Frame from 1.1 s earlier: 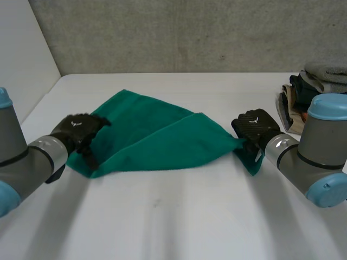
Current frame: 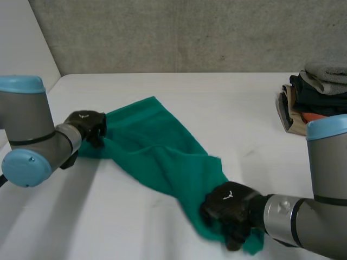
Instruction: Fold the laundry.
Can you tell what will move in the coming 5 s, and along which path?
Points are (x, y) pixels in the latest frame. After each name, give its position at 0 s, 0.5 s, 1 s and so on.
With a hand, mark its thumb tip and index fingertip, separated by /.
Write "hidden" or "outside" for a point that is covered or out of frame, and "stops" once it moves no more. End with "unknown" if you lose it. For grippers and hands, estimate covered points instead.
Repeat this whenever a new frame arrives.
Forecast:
green towel: (169, 165) (178, 166) (172, 117) (165, 94) (164, 112) (163, 129) (160, 126) (159, 122) (160, 122) stops
left robot hand: (101, 145)/(104, 135) (109, 111)/(113, 99) (95, 69)/(99, 58) (86, 76)/(91, 62) (91, 118)/(98, 98) (97, 160)/(105, 134) (78, 136)/(84, 119) (70, 124)/(75, 111) (71, 130)/(78, 115) (73, 137)/(81, 119) (72, 141)/(81, 124)
right robot hand: (232, 248)/(208, 224) (211, 174)/(192, 140) (212, 80)/(205, 60) (229, 46)/(224, 34) (234, 86)/(228, 74) (239, 126)/(233, 113) (251, 126)/(245, 113) (256, 126)/(249, 113) (254, 133)/(247, 120) (253, 140)/(245, 126) (254, 143)/(246, 129)

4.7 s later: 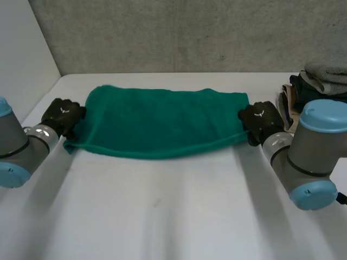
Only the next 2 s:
green towel: (162, 122) (163, 121) (164, 119) (166, 143) (168, 161)
left robot hand: (73, 140)/(82, 120) (71, 142)/(80, 126) (70, 145)/(77, 133) (58, 166)/(76, 153) (50, 181)/(75, 167)
right robot hand: (252, 142)/(245, 129) (255, 143)/(247, 130) (258, 144)/(249, 130) (275, 165)/(256, 150) (287, 181)/(260, 165)

